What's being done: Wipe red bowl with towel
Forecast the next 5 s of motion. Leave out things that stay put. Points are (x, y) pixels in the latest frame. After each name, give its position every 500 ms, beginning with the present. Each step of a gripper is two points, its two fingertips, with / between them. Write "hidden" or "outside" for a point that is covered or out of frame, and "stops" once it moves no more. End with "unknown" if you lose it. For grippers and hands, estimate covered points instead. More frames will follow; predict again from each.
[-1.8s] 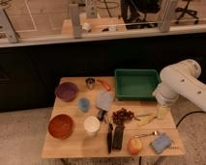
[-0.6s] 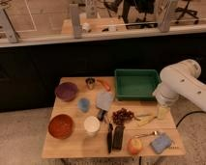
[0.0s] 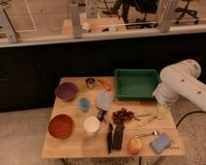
robot's right gripper: (159, 120)/(153, 97) (159, 122)/(153, 98) (144, 114)/(141, 91) (127, 101)/(124, 81) (122, 101)/(118, 83) (121, 101)/(117, 83) (110, 103)/(103, 85) (106, 104)/(97, 88) (105, 106)/(97, 90) (103, 104)/(98, 95) (101, 101)/(101, 100)

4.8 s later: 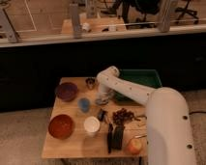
gray-blue towel: (103, 100) (102, 100) (100, 100) (94, 102) (88, 104) (80, 109) (70, 120) (60, 130) (60, 130) (61, 130) (63, 127)
robot's right gripper: (102, 102)/(100, 99) (101, 101)/(101, 100) (100, 96)/(99, 95) (93, 94)/(92, 92) (92, 94)/(92, 93) (79, 109)/(77, 108) (62, 124)/(60, 124) (58, 127)/(56, 127) (56, 129)/(54, 128) (58, 128)/(56, 128) (65, 125)/(63, 124)

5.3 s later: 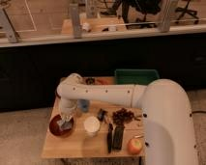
gray-blue towel: (65, 124) (65, 125) (66, 127) (65, 128) (62, 129) (58, 131) (64, 127) (65, 126) (63, 130) (67, 129) (65, 128)
robot's right gripper: (65, 121)/(64, 121) (58, 125)/(56, 125) (58, 130)/(57, 130) (70, 123)/(69, 123) (63, 121)/(62, 121) (59, 131)/(58, 130) (70, 125)/(69, 125) (64, 122)/(63, 122) (59, 129)/(57, 129) (70, 128)/(68, 128) (66, 123)/(65, 123)

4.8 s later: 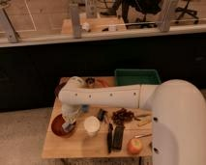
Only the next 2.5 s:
gray-blue towel: (68, 126) (61, 131) (61, 131) (66, 128) (63, 128) (59, 130)
robot's right gripper: (69, 124)/(68, 123) (60, 127)/(58, 127) (62, 134)/(61, 134) (69, 126)/(68, 126) (62, 125)/(61, 125) (56, 129)/(55, 129)

